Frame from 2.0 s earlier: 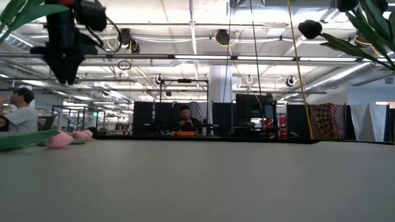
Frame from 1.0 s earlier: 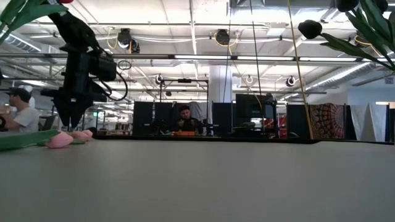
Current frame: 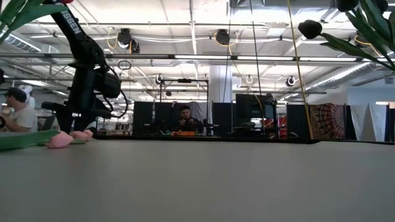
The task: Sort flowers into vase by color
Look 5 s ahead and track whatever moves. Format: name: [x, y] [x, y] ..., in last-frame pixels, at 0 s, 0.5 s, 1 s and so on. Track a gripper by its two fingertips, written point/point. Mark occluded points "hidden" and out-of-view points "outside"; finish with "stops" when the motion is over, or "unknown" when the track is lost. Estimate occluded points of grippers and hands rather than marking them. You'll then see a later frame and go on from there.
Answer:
pink tulip: [83, 135] [83, 135] [83, 135] [85, 135] [86, 135] [84, 127] [86, 105] [109, 66] [133, 31] hidden hidden
robot's left gripper: [66, 139]/[75, 141] [66, 139]/[75, 141] [66, 139]/[75, 141] [69, 140]/[73, 141] [71, 140]/[71, 140] [76, 129]/[76, 129] [87, 107]/[88, 107] [112, 70]/[113, 69] [133, 6]/[133, 4] outside outside

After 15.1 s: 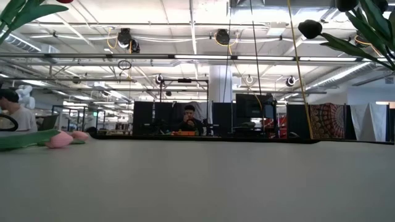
robot's left gripper: outside outside outside outside outside outside [122, 35]/[130, 31] [111, 63]/[120, 62] [108, 81]/[116, 81] [78, 110]/[87, 111] [59, 126]/[71, 127]

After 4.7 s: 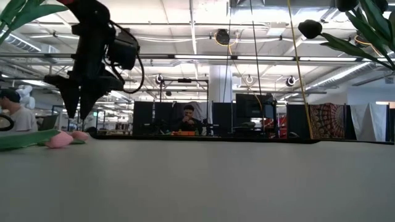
pink tulip: [76, 138] [76, 138] [79, 139] [79, 139] [78, 139] [81, 138] [92, 131] [130, 96] [176, 34] hidden hidden
pink tulip with broad green leaf: [35, 140] [35, 140] [35, 140] [35, 140] [35, 140] [35, 140] [50, 138] [107, 133] [113, 150] [114, 153] [114, 153]
robot's left gripper: [71, 117]/[82, 118] [52, 133]/[63, 134] [66, 138]/[78, 138] [68, 138]/[79, 139] [67, 140]/[78, 141] [72, 141]/[73, 141] [88, 133]/[88, 133] [142, 93]/[142, 93] [181, 31]/[181, 31] outside outside

